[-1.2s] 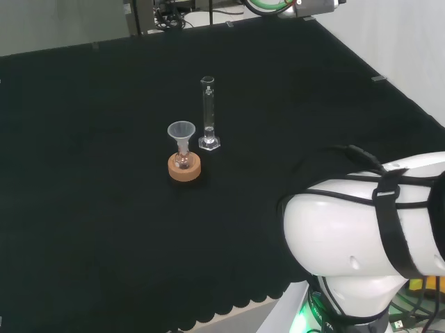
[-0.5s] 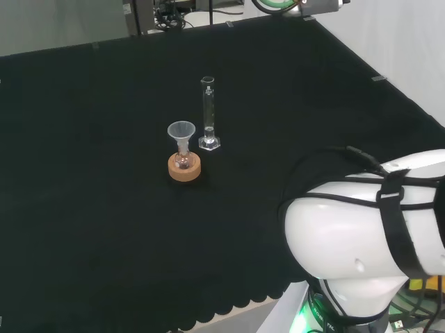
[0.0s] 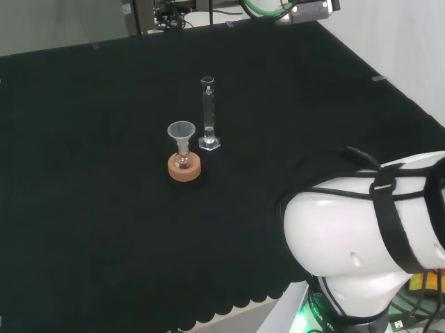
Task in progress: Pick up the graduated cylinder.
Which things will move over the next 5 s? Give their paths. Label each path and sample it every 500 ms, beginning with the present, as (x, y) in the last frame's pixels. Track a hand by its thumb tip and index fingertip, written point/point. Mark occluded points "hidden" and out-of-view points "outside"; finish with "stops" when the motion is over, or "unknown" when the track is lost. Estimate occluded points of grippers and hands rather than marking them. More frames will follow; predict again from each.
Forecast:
black and white robot hand: outside outside (229, 27)/(240, 3) (230, 67)/(238, 41) (228, 91)/(235, 63) (225, 104)/(230, 76) (222, 118)/(225, 89) (217, 122)/(218, 92) (213, 119)/(212, 90) (208, 119)/(208, 91) (204, 120)/(204, 93)

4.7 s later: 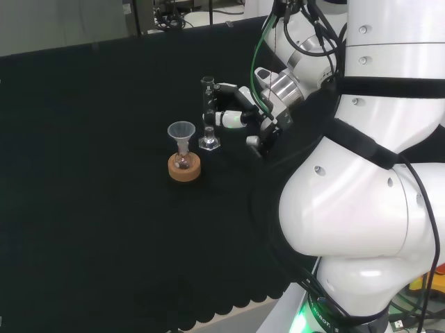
clear glass graduated cylinder: (209, 114) (209, 114) (209, 114) (209, 114) (209, 114) (209, 115) (209, 116) (213, 113) (214, 104) stops
black and white robot hand: (206, 119)/(206, 91) (203, 120)/(202, 94) (200, 121)/(200, 96) (200, 121)/(199, 96) (200, 121)/(199, 96) (200, 122)/(199, 100) (200, 121)/(198, 106) (202, 114)/(203, 104) (202, 108)/(202, 95) stops

